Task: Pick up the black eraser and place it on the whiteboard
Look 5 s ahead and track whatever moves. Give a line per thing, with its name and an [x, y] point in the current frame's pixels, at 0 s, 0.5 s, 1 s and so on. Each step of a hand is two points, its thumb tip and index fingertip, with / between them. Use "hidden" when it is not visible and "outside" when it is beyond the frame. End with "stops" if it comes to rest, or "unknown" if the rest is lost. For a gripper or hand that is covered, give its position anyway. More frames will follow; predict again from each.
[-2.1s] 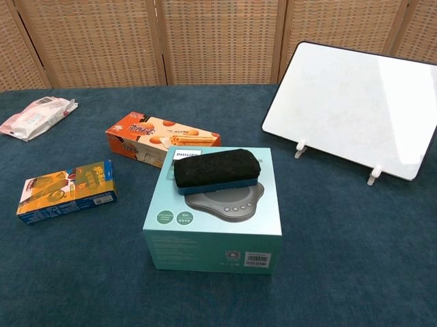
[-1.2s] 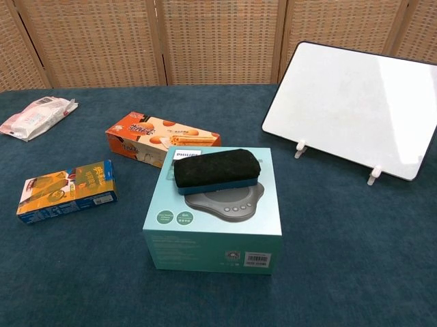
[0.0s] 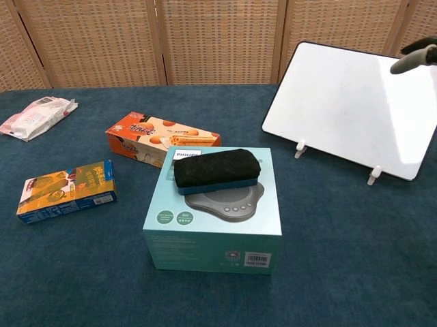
black eraser with blue base: [217, 172] [217, 172] [217, 172] [217, 172] [217, 172] [217, 172] [217, 172] [217, 172] [217, 172] [220, 168] [225, 161]
five-fingered robot hand: [436, 150]/[393, 70] [370, 165]/[329, 92] [320, 177]/[282, 105] [287, 182]/[254, 119] [276, 176]/[250, 121] [268, 178]/[248, 128] [253, 186]/[235, 139] [246, 187]/[229, 142] [245, 187]/[232, 147] [248, 184]/[238, 147] [253, 177]/[244, 141]

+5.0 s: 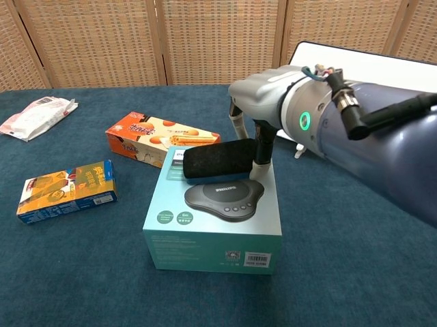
black eraser with blue base: [225, 161] [242, 125] [298, 70] [363, 57] [375, 69] [373, 79] [376, 79] [378, 81] [380, 86] [379, 90] [378, 92]
five-fingered robot hand: [253, 177]/[244, 141] [270, 142]/[264, 106] [322, 90]/[322, 54] [378, 82]/[390, 46] [387, 95]/[401, 61] [385, 103]/[397, 70] [388, 101]/[399, 68] [391, 103]/[401, 71] [392, 107]/[402, 76] [391, 111]/[402, 80] [390, 113]/[402, 72]

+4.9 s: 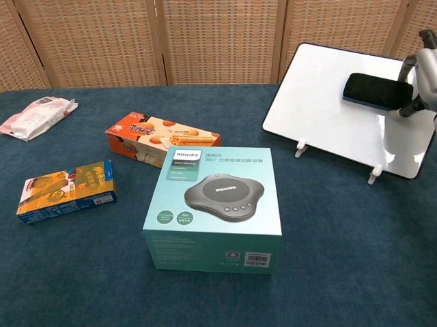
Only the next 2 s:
five-fingered robot hand: [389, 114]/[401, 82] [392, 111]/[409, 38] [395, 109]/[421, 27] outside outside

